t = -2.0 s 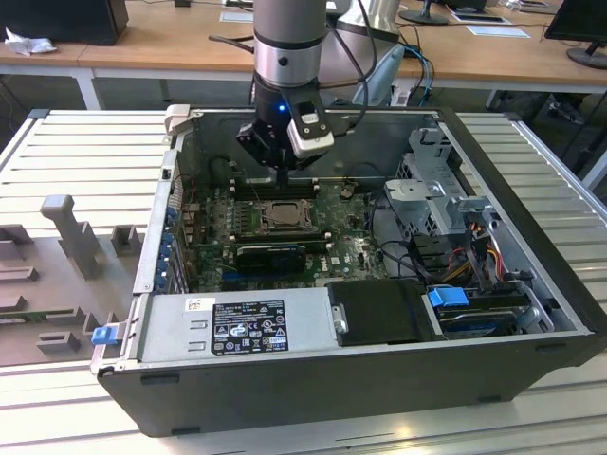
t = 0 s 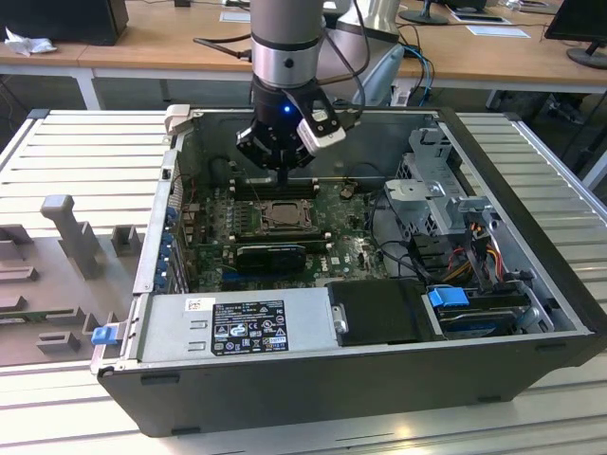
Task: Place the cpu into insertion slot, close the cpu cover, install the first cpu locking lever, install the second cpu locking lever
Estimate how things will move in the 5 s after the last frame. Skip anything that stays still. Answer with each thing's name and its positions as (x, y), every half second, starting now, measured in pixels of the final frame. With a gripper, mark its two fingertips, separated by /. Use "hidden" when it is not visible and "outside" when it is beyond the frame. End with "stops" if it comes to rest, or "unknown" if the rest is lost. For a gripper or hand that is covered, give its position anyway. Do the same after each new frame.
gripper: (282, 187)/(282, 187) (277, 188)/(276, 188) (257, 189)/(257, 189) (247, 189)/(247, 189) (245, 189)/(244, 189) (241, 189)/(240, 189) (239, 185)/(238, 185) (237, 185)/(237, 185) (233, 185)/(233, 185) stops

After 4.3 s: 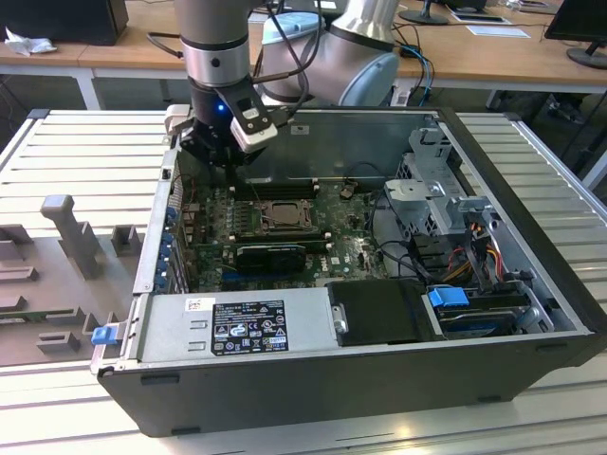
metal cpu locking lever: (253, 189) (253, 189) (253, 189) (253, 189) (254, 189) (257, 188) (260, 187) (267, 188) (278, 192) stops
gripper: (232, 183)/(232, 183) (233, 181)/(233, 181) (234, 181)/(233, 181) (236, 181)/(236, 181) (241, 181)/(241, 181) (250, 181)/(250, 181) (255, 181)/(255, 181) (259, 181)/(259, 181) (264, 181)/(263, 181) (268, 181)/(268, 181) (272, 182)/(272, 182)

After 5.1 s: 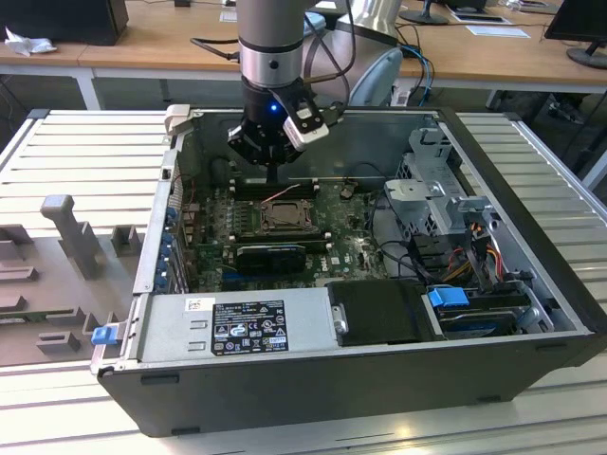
gripper: (273, 182)/(272, 182) (275, 182)/(275, 182) (277, 182)/(277, 182) (278, 182)/(278, 182) (278, 183)/(278, 183) (278, 184)/(278, 184) (278, 187)/(278, 187) (282, 188)/(281, 188) (286, 189)/(286, 189) stops

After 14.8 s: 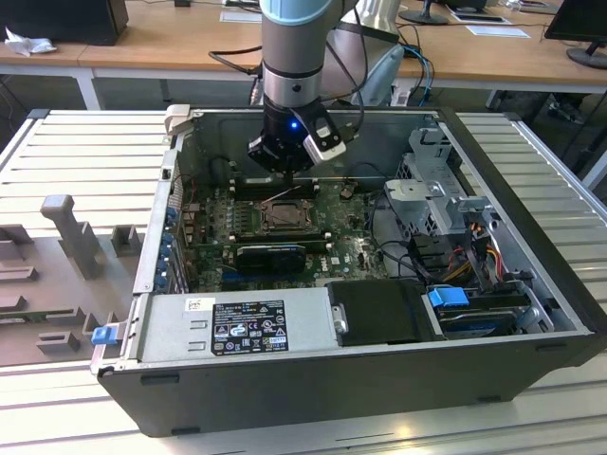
gripper: (288, 187)/(287, 187) (288, 187)/(287, 187) (290, 190)/(290, 190) (293, 193)/(292, 193) (293, 195)/(292, 195) stops

